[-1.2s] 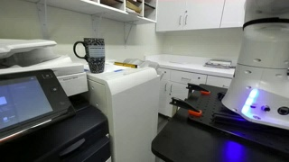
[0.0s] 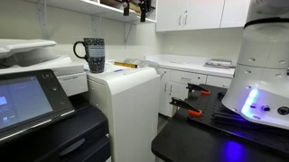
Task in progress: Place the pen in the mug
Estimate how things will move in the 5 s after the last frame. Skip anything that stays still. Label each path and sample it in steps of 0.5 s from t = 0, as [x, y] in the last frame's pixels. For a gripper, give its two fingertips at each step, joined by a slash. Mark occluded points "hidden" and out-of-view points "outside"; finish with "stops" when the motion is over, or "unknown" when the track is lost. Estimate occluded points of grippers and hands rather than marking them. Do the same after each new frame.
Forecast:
yellow pen: [126, 65] [126, 65] [126, 65] [126, 65] [126, 65] [126, 65] [126, 64] [125, 63] [123, 57] [118, 43] [115, 33]
gripper: [141, 22]/[126, 16] [138, 39]/[125, 37] [138, 43]/[126, 43] [138, 45]/[126, 45] [134, 53]/[124, 53] [130, 59]/[120, 60] [126, 64]/[121, 65] [123, 65]/[122, 65] [118, 55]/[117, 55] [114, 40]/[113, 40] [108, 30]/[108, 29]

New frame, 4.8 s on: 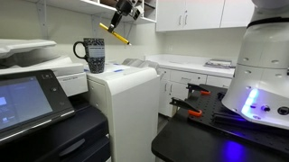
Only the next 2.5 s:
yellow pen: [115, 34] [114, 32] [105, 24] [96, 18] [88, 17] [84, 17]
gripper: [110, 33]/[110, 32] [108, 30]/[109, 30] [99, 21]/[100, 20] [89, 7]/[89, 6] [81, 6]/[81, 5] [80, 15]/[81, 13]

